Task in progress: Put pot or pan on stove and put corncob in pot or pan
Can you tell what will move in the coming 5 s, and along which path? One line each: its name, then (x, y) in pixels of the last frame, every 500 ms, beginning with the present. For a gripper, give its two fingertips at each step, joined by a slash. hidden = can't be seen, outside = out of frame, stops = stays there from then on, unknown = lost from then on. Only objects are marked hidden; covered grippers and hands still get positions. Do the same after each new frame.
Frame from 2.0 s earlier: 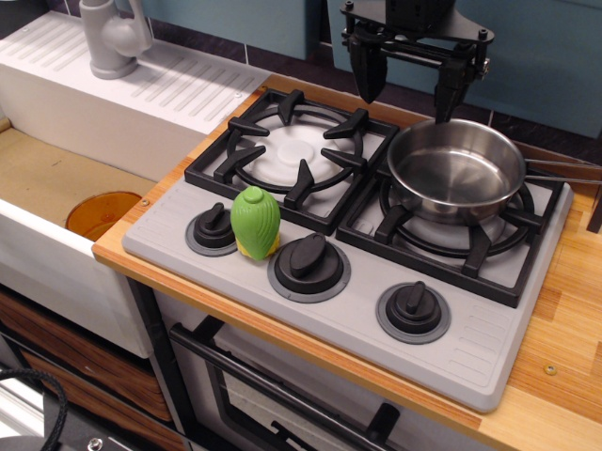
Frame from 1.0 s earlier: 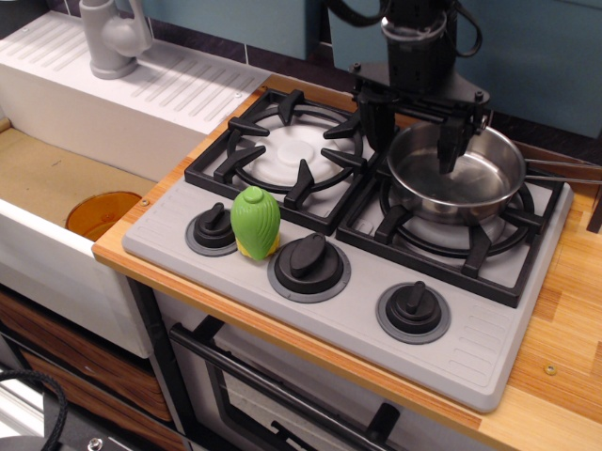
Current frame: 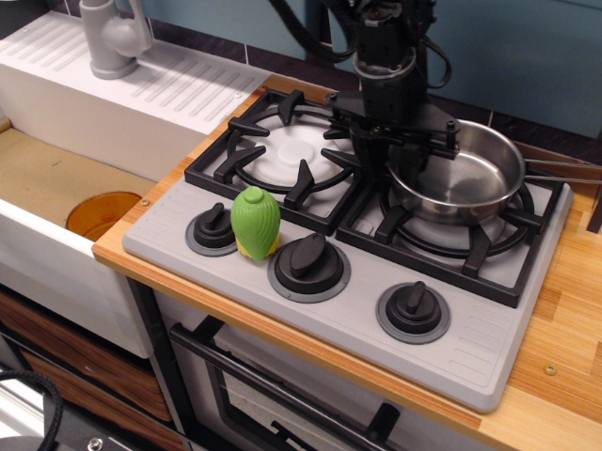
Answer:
steel saucepan: (457, 172) (465, 182) (480, 151) (460, 78) (378, 49) (345, 54) (312, 79) (304, 109) (295, 138) stops
black robot gripper: (373, 181)/(407, 191) (388, 178)/(406, 183) (398, 137)/(419, 142) (379, 66)/(399, 70) (311, 39)/(329, 44) (281, 44)/(298, 49) (248, 69)/(265, 75) (241, 88)/(262, 95) (235, 106)/(260, 115) (227, 82)/(278, 96) (252, 35)/(306, 54)

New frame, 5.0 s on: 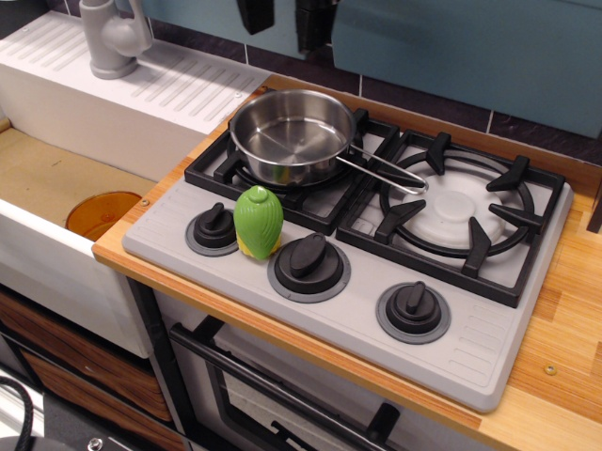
black robot gripper: (252, 35)/(306, 54) (247, 33)/(302, 52) (221, 23)/(283, 45) (187, 74)/(253, 96) (172, 106)/(244, 121) (176, 136)/(246, 151) (179, 166)/(248, 182) (182, 185)/(252, 200) (185, 198)/(256, 211) (201, 203)/(272, 217) (217, 213)/(287, 227)

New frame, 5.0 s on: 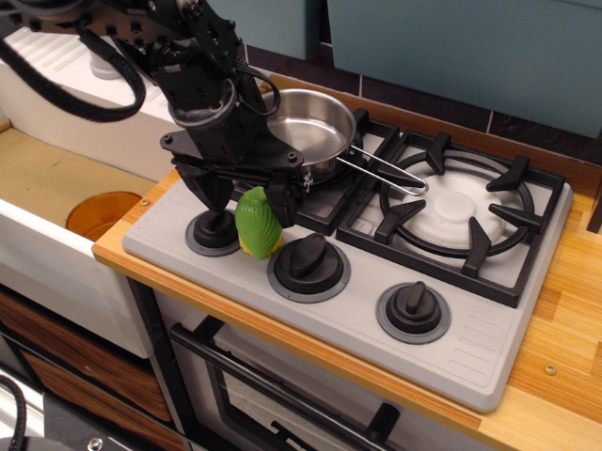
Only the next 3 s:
green and yellow toy corncob: (259, 222) (260, 220) (261, 219) (242, 189) (232, 97) (260, 101) (274, 120)
black robot gripper: (217, 213)/(287, 227) (224, 219)/(285, 232) (231, 225)/(284, 236) (212, 192)/(265, 203) (202, 101)/(256, 112) (230, 108)/(280, 116) (234, 104)/(292, 112)

